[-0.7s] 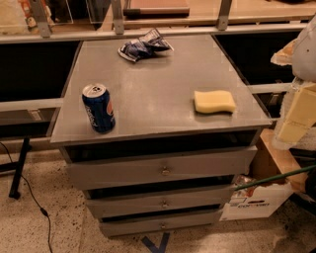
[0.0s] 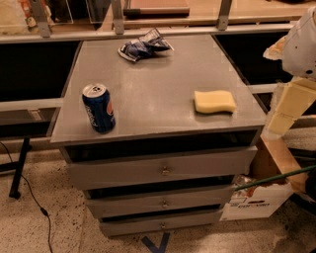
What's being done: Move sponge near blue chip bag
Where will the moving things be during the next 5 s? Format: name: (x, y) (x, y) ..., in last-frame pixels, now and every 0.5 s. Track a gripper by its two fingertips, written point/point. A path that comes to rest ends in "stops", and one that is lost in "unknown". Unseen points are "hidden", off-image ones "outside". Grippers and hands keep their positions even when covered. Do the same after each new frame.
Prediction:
yellow sponge: (214, 102) (214, 102) (214, 102) (214, 102) (214, 102) (214, 102) (213, 102) (212, 101) (207, 95) (197, 81) (187, 64)
robot gripper: (269, 137)/(265, 55) (256, 129)/(252, 57) (243, 121)/(239, 59) (233, 116)/(229, 64) (228, 116)/(225, 75) (224, 116)/(221, 86) (222, 114)/(219, 91) (221, 111)/(218, 92) (217, 105)/(214, 85) (209, 91)/(204, 70) (198, 73)/(194, 53)

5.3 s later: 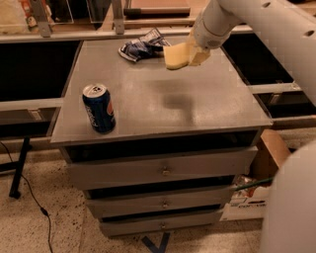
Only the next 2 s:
yellow sponge: (181, 55) (178, 49) (172, 45) (165, 43) (157, 41)
robot gripper: (193, 65)/(188, 45) (188, 58)/(184, 40) (182, 55)/(178, 36) (174, 54)/(171, 34) (167, 52)/(164, 33)

